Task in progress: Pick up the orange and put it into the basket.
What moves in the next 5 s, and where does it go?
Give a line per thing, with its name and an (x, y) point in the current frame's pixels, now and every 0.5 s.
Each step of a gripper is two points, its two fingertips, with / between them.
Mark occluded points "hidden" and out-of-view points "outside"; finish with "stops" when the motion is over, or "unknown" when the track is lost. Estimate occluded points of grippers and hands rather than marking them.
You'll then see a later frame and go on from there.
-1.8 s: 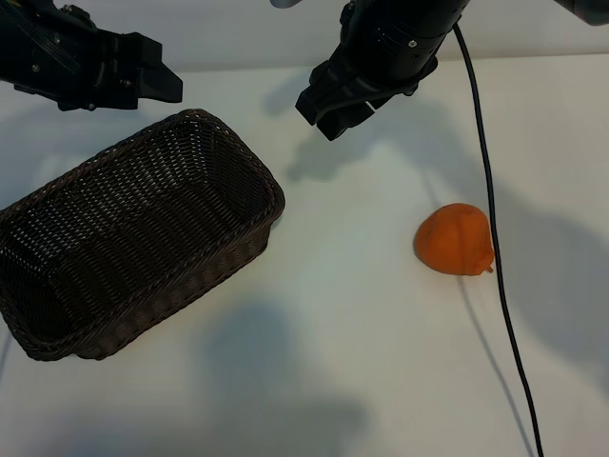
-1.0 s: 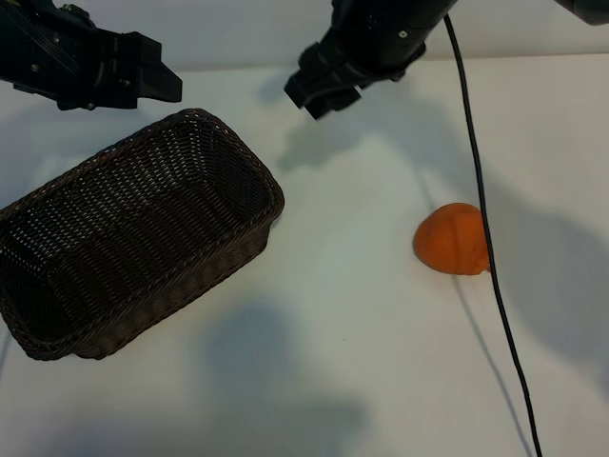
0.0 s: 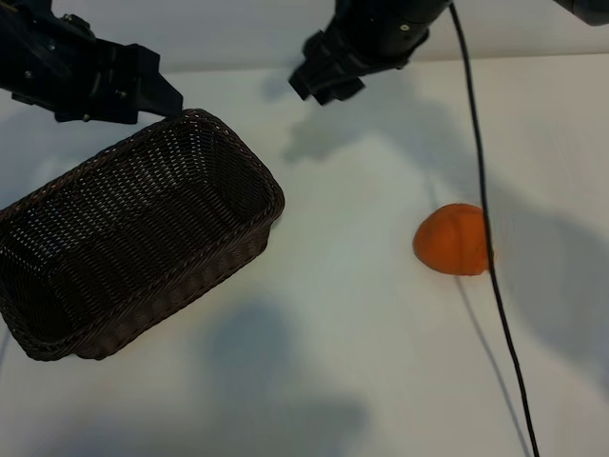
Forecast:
dark brown wicker basket: (135, 234) (135, 234) (135, 234) (135, 234) (135, 234) (139, 232) (152, 228) (174, 232) (186, 218) (195, 191) (210, 182)
robot's left gripper: (144, 112)/(184, 106) (13, 137)/(70, 129) outside outside outside (11, 311)/(57, 285) (52, 313)/(75, 300) (62, 297)/(73, 290) (76, 270)/(87, 265) (83, 233)/(94, 229) (122, 204)/(132, 201)
robot's right gripper: (319, 95)/(358, 68) (343, 98)/(381, 68) stops

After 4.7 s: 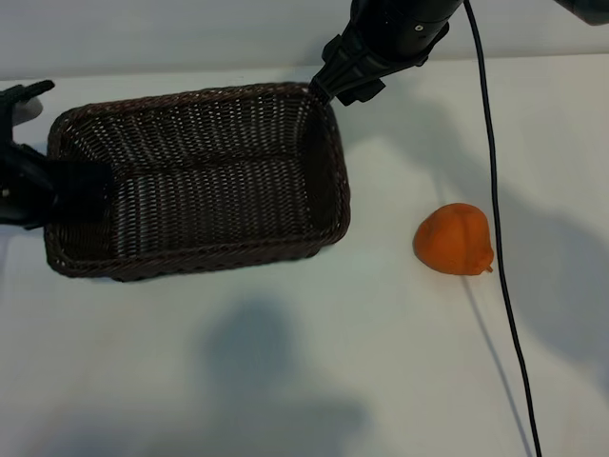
dark brown wicker basket: (199, 181) (218, 182) (238, 184) (257, 186) stops
robot's left gripper: (90, 218)/(101, 214) (151, 204)/(161, 201) (158, 214)/(167, 212) (154, 212)/(170, 206) (144, 208)/(182, 195) (117, 175)/(157, 165) (98, 146)/(141, 137) (96, 141)/(139, 132) stops
robot's right gripper: (342, 96)/(379, 66) (341, 97)/(378, 67) (342, 98)/(379, 68) (339, 100)/(377, 70) (338, 100)/(376, 71) (337, 110)/(375, 82) (395, 96)/(437, 71) (469, 104)/(513, 83) (462, 207)/(502, 190) (445, 226)/(484, 211) (439, 250)/(467, 240)

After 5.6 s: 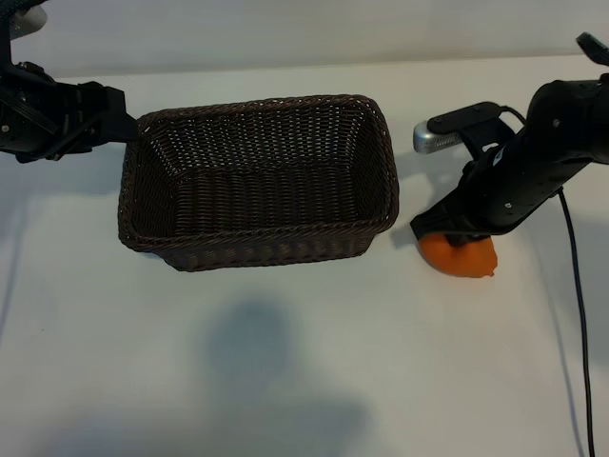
orange: (457, 242) (449, 182) (447, 152) (404, 155) (326, 165) (302, 150) (301, 177) (299, 202) (295, 207) (289, 209) (288, 209)
robot's right gripper: (451, 241)/(454, 240) (457, 153)/(461, 152) (457, 144)/(460, 142) (429, 142)/(433, 141) (323, 157)/(326, 155) (301, 142)/(304, 140) (296, 177)/(299, 175) (295, 195)/(298, 193) (280, 215)/(315, 193) (270, 198)/(308, 177) (269, 133)/(309, 110)

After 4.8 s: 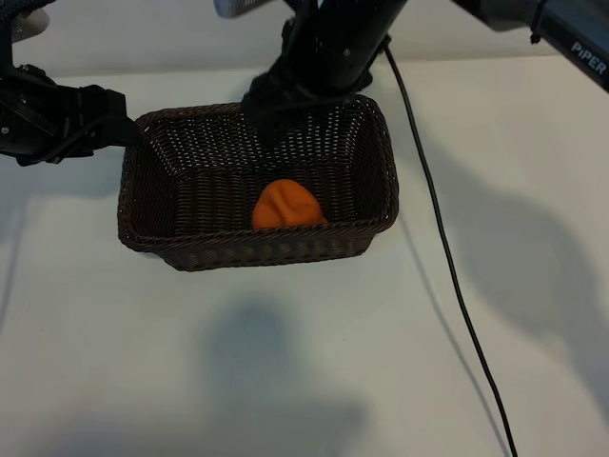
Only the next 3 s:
robot's left gripper: (98, 145)/(140, 136) (98, 146)/(140, 136) (99, 149)/(141, 140) (98, 146)/(140, 138) (95, 139)/(138, 132) (95, 138)/(138, 130) (89, 124)/(133, 115)
robot's right gripper: (266, 142)/(306, 119) (312, 117)/(352, 89) (398, 58)/(442, 41) (391, 58)/(435, 43) (385, 68)/(425, 55) (377, 101)/(416, 86) (375, 102)/(413, 87)

